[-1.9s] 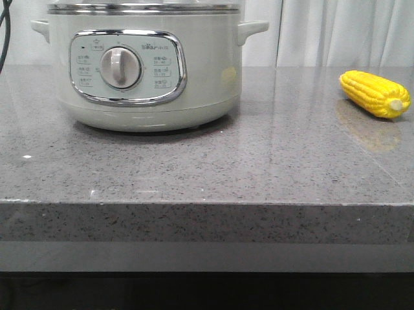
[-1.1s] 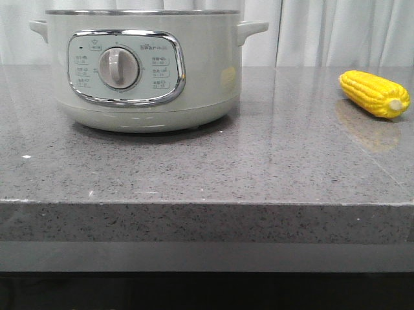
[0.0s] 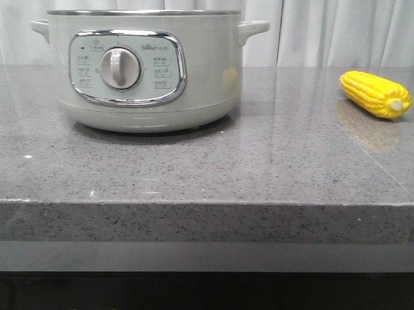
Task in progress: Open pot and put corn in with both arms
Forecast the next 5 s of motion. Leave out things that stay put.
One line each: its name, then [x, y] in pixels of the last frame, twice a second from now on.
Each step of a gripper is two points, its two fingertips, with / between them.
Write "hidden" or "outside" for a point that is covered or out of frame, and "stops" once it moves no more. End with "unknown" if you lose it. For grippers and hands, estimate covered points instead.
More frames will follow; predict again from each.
yellow corn cob: [375, 94] [375, 94] [375, 94] [375, 95] [376, 94] [391, 13] hidden hidden [185, 1] hidden hidden
robot's right gripper: outside outside [377, 59]/outside [360, 85]/[400, 88] [366, 93]/[395, 96] [390, 11]/outside outside outside outside [169, 15]/[195, 15] [167, 13]/[200, 14]

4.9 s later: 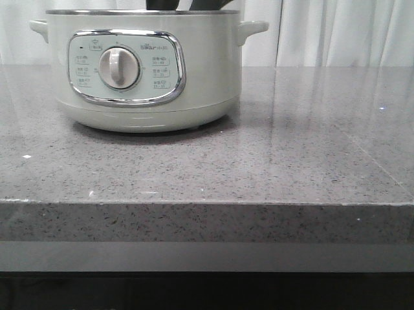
robot's right gripper: [166, 19]/[198, 19] outside outside outside outside stops

